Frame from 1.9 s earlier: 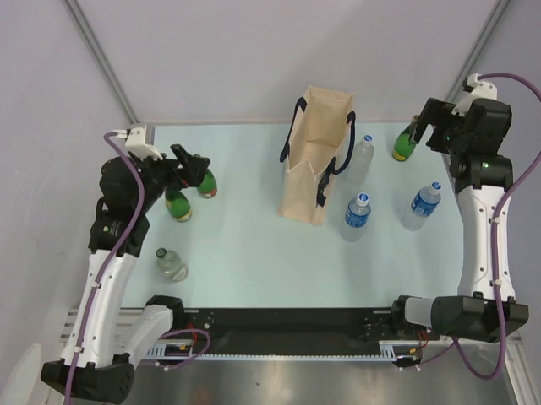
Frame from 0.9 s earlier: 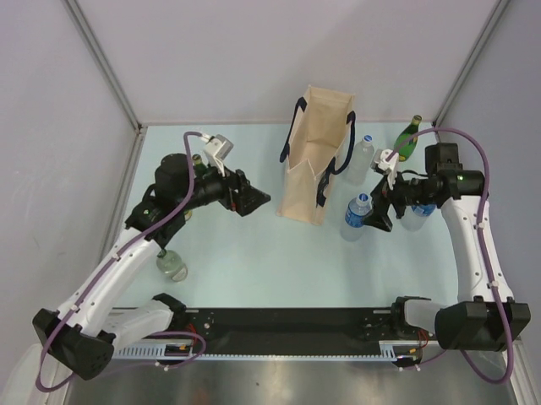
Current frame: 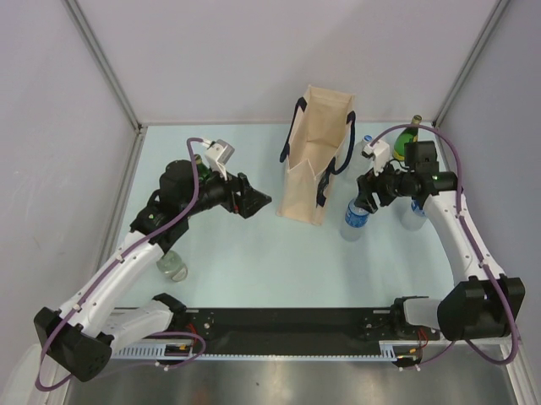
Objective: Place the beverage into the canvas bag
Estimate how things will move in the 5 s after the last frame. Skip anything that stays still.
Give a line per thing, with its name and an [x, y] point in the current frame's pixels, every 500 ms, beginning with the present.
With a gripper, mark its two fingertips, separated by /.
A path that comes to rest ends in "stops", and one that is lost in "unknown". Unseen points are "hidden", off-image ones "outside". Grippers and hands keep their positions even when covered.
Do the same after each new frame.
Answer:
blue-label water bottle: [356, 218] [357, 217] [357, 218] [359, 220] [360, 172] [347, 128] [328, 122] [317, 131] stops
robot's left gripper: [250, 185]/[271, 198] [250, 185]/[270, 197] [251, 185]/[272, 194] [254, 174]/[275, 180] [265, 160]/[289, 162] [278, 163]/[303, 166] [276, 165]/[302, 168] [253, 165]/[281, 169] [244, 174]/[272, 178] [240, 174]/[269, 178] [219, 172]/[250, 173]
robot's right gripper: [355, 203]/[369, 190] [356, 201]/[363, 195] [356, 203]/[365, 195] [360, 204]/[365, 199] [366, 151]/[373, 145] [358, 96]/[366, 90] [326, 95]/[333, 90] [315, 111]/[321, 108] [311, 114]/[317, 110] [305, 111]/[321, 100] [327, 111]/[345, 92]

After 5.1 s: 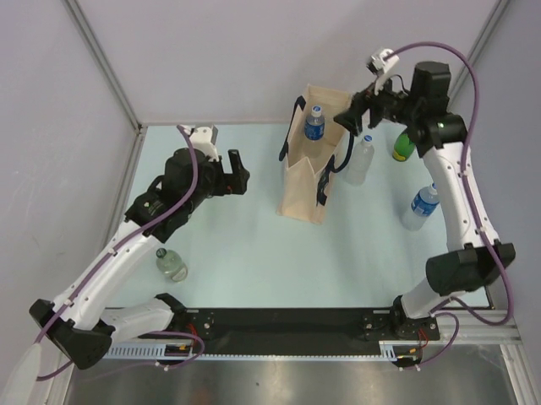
clear unlabelled plastic bottle: [360, 161] [360, 161] [360, 161] [360, 161] [361, 162] [367, 142] [366, 101] [335, 98] [327, 128] [331, 140] [331, 140]
robot's left gripper: [215, 172]/[247, 173] [210, 172]/[241, 171] [214, 179]/[244, 178] [213, 182]/[243, 180] [216, 182]/[246, 180] [218, 180]/[247, 179] [220, 183]/[248, 181] [218, 185]/[246, 183] [215, 189]/[243, 188] stops
robot's right gripper: [335, 117]/[353, 99] [373, 152]/[393, 142] [363, 147]/[382, 139] [359, 145]/[376, 138] [364, 141]/[369, 139] [368, 136]/[375, 132] [376, 67]/[385, 62] [332, 68]/[340, 62] [321, 108]/[327, 103] [330, 123]/[336, 118] [332, 121]/[338, 116]

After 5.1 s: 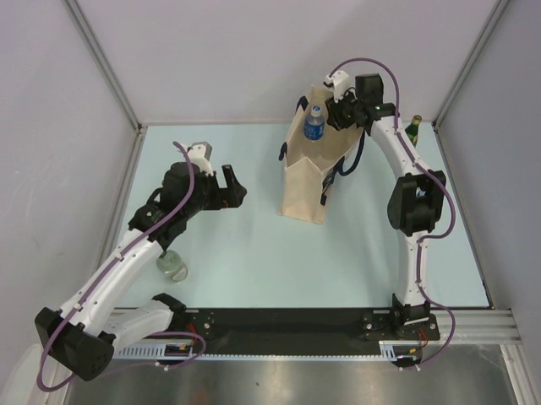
green glass bottle with red label: hidden hidden hidden hidden hidden [204, 180] [204, 180] [204, 180] [204, 180] [204, 180] [225, 187]
robot's left gripper: [216, 192]/[245, 190] [216, 188]/[244, 187] [215, 185]/[243, 184] [214, 184]/[242, 183] [211, 182]/[240, 182] [191, 176]/[222, 172] [179, 166]/[207, 160] [187, 162]/[206, 159] [191, 163]/[204, 161] [194, 162]/[203, 161] [214, 169]/[223, 171]
robot's right gripper: [331, 122]/[337, 117] [327, 126]/[337, 117] [324, 130]/[339, 116] [332, 112]/[349, 98] [365, 121]/[385, 107] [382, 147]/[403, 137] [380, 156]/[399, 147] [379, 160]/[398, 151] [382, 159]/[402, 152] [383, 159]/[403, 152] [365, 176]/[379, 161]

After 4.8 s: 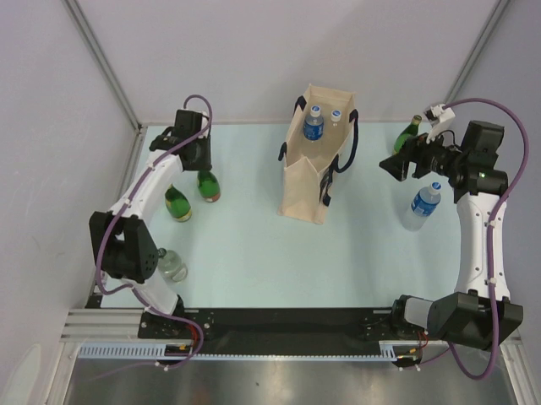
green glass bottle with red label: [207, 183] [243, 191] [256, 178] [272, 159] [293, 134] [307, 125] [312, 130] [308, 139] [307, 144] [308, 149] [307, 150]
robot's left gripper: [199, 167]/[208, 167] [234, 173]/[243, 176] [252, 167]/[259, 172] [269, 125]/[277, 131] [290, 98]/[298, 103] [307, 89]/[316, 93] [313, 101]/[321, 104] [312, 116]/[320, 119] [312, 116]/[319, 120] [312, 129]/[319, 132] [301, 102]/[324, 111]
robot's right gripper: [381, 163]/[399, 154] [345, 195]/[352, 174] [348, 179]/[355, 158] [373, 162]/[387, 145] [375, 162]/[390, 148] [374, 168]/[388, 156] [373, 172]/[388, 160] [372, 174]/[387, 162] [372, 176]/[387, 164] [372, 178]/[387, 167] [380, 168]/[396, 156]

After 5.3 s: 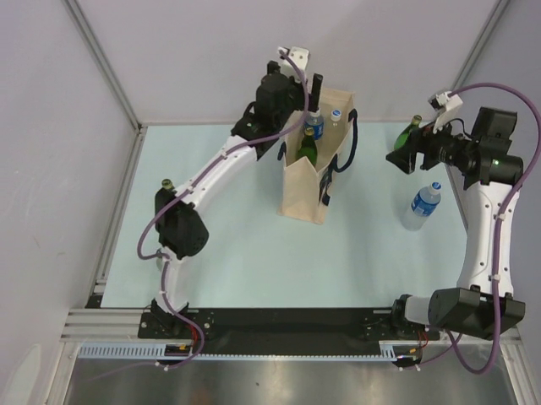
blue-label water bottle: [421, 207] [421, 207] [421, 207] [421, 207] [421, 207] [418, 200] [413, 188] [398, 168] [362, 131] [340, 112] [330, 128]
robot's left gripper: [289, 80]/[318, 88] [249, 119]/[281, 129] [236, 163]/[266, 171] [235, 172]/[264, 179] [235, 172]/[264, 179] [235, 173]/[264, 180] [235, 173]/[264, 180] [235, 173]/[264, 180] [234, 174]/[263, 181] [230, 176]/[260, 181] [230, 177]/[260, 182]
robot's right gripper: [388, 156]/[408, 145] [421, 154]/[445, 153] [421, 182]/[445, 182] [421, 192]/[442, 192] [421, 193]/[439, 192] [424, 191]/[437, 190] [425, 188]/[434, 187] [408, 142]/[417, 138] [368, 94]/[377, 87] [341, 86]/[349, 79] [328, 107]/[335, 102]

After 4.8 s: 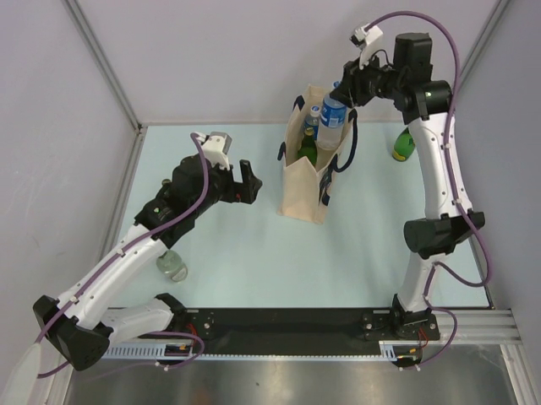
blue-label water bottle: [331, 118] [328, 141] [325, 153] stops
robot's left gripper: [230, 177]/[260, 182] [230, 178]/[260, 182] [230, 179]/[259, 182] [228, 181]/[257, 184] [217, 181]/[247, 184] [183, 184]/[214, 179] [149, 192]/[179, 177] [153, 196]/[175, 183] [159, 192]/[174, 184] [160, 188]/[172, 183] [163, 187]/[171, 183]
robot's right gripper: [332, 93]/[340, 87] [327, 121]/[333, 116] [325, 138]/[330, 133] [321, 142]/[333, 130] [325, 122]/[339, 106] [333, 157]/[345, 138] [351, 162]/[366, 146] [358, 161]/[374, 146] stops

